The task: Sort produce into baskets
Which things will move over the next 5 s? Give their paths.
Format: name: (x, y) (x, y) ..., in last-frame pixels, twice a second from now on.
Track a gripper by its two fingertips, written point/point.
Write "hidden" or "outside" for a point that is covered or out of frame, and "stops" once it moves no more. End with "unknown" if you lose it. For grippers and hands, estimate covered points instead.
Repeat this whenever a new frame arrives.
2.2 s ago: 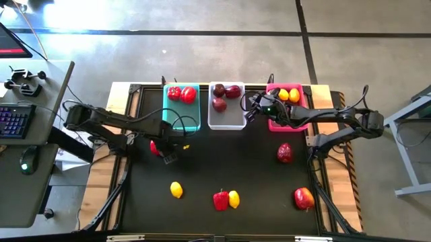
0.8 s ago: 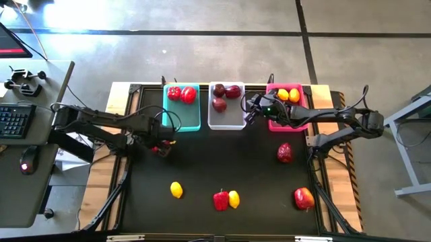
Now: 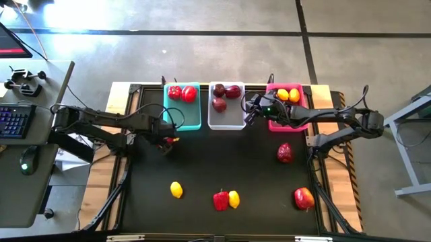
red bell pepper: (166, 140) (171, 129) (175, 117) (177, 101) (178, 104) stops
robot's left gripper: (155, 139)/(162, 146) (157, 145)/(162, 151) (168, 128)/(172, 133) (168, 107)/(173, 111) (170, 108)/(175, 112) (167, 106)/(174, 113) (183, 103)/(185, 106) (198, 111)/(198, 111) stops
robot's right gripper: (247, 103)/(247, 103) (246, 104)/(246, 104) (246, 104)/(246, 104) (245, 104)/(246, 104) (245, 104)/(245, 104) (245, 104)/(245, 104) (241, 107)/(241, 107) (247, 120)/(247, 120) (266, 146)/(269, 143) (282, 150)/(295, 149) (282, 149)/(295, 148)

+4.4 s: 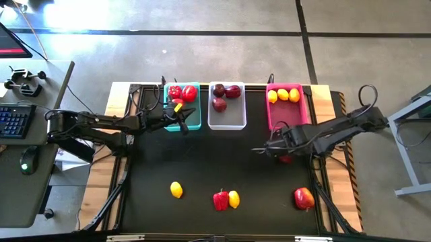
robot's right gripper: (278, 151)/(291, 150) (282, 148)/(296, 148) (279, 151)/(292, 150) (281, 155)/(294, 151) (280, 154)/(292, 149) (277, 149)/(288, 143) (282, 153)/(282, 153) (280, 156)/(287, 151) (281, 159)/(292, 152) (277, 157)/(287, 151) (273, 151)/(276, 147)

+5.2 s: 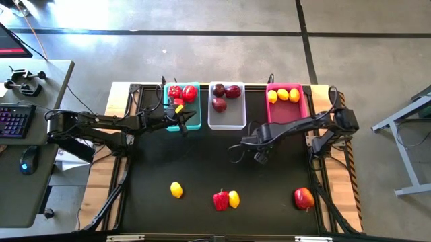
dark red apple: hidden hidden hidden (275, 142) (274, 141) (273, 141) hidden hidden hidden (240, 120) (231, 98)
robot's right gripper: (271, 148)/(273, 145) (277, 145)/(278, 142) (284, 146)/(284, 146) (266, 142)/(267, 142) (267, 149)/(277, 144) (271, 146)/(284, 144) (270, 147)/(281, 145) (269, 144)/(279, 140) (270, 150)/(277, 146) (237, 128)/(244, 124) (236, 108)/(242, 104)

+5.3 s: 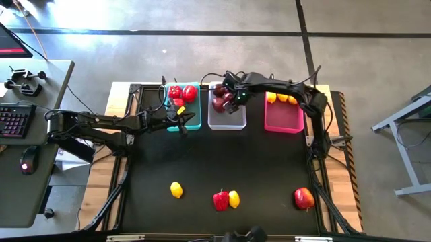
robot's left gripper: (195, 115)/(195, 115) (195, 115)/(195, 115) (195, 116)/(195, 116) (196, 120)/(196, 120) (197, 126)/(197, 126) (197, 126)/(197, 126) (197, 127)/(197, 127) (197, 128)/(197, 128) (197, 129)/(197, 129) (198, 127)/(198, 127) (184, 113)/(184, 113)
robot's right gripper: (234, 108)/(240, 103) (235, 108)/(242, 101) (235, 111)/(235, 111) (242, 143)/(242, 143) (244, 165)/(244, 165) (234, 186)/(233, 177) (225, 209)/(223, 192) (221, 208)/(220, 191) (221, 205)/(219, 193) (212, 174)/(212, 165) (198, 133)/(199, 125)

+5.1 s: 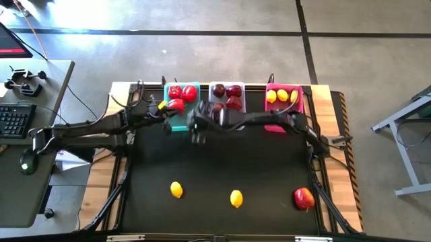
red bell pepper: (176, 106) (176, 106) (176, 106) (176, 106) (176, 110) (178, 123) (179, 126) (179, 122) (179, 114) (178, 108) (178, 108)
red bell pepper: hidden (192, 106) (191, 107) (191, 109) (192, 114) (195, 124) (196, 126) (196, 123) (195, 116) (195, 111) (195, 111)
teal basket: (182, 107) (182, 107) (182, 107) (182, 107) (183, 112) (185, 122) (186, 124) (186, 119) (186, 112) (186, 106) (186, 106)
robot's left gripper: (180, 110)/(180, 110) (171, 106)/(171, 106) (169, 108)/(169, 108) (171, 112)/(171, 112) (173, 115)/(173, 115) (173, 115)/(173, 115) (178, 137)/(178, 137) (184, 155)/(184, 155) (183, 136)/(183, 136) (182, 126)/(182, 126) (191, 139)/(191, 139)
robot's right gripper: (196, 125)/(197, 117) (190, 107)/(192, 100) (189, 108)/(190, 100) (188, 111)/(190, 100) (185, 126)/(185, 125) (197, 131)/(197, 131) (195, 139)/(195, 139) (213, 139)/(213, 139) (216, 140)/(216, 140) (221, 146)/(221, 146) (232, 178)/(232, 178)

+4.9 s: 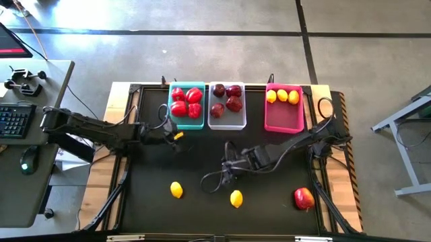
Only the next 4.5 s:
yellow lemon: (236, 198) (236, 198) (236, 198) hidden hidden hidden hidden (275, 106) stops
robot's left gripper: (189, 134)/(189, 134) (191, 147)/(191, 147) stops
robot's right gripper: (230, 172)/(230, 172) (236, 197)/(243, 193) (232, 203)/(245, 198) (235, 201)/(245, 197) (240, 182)/(245, 178) (263, 129)/(269, 125) (274, 113)/(279, 110) (273, 113)/(281, 109) (274, 104)/(282, 100) (273, 128)/(273, 128)

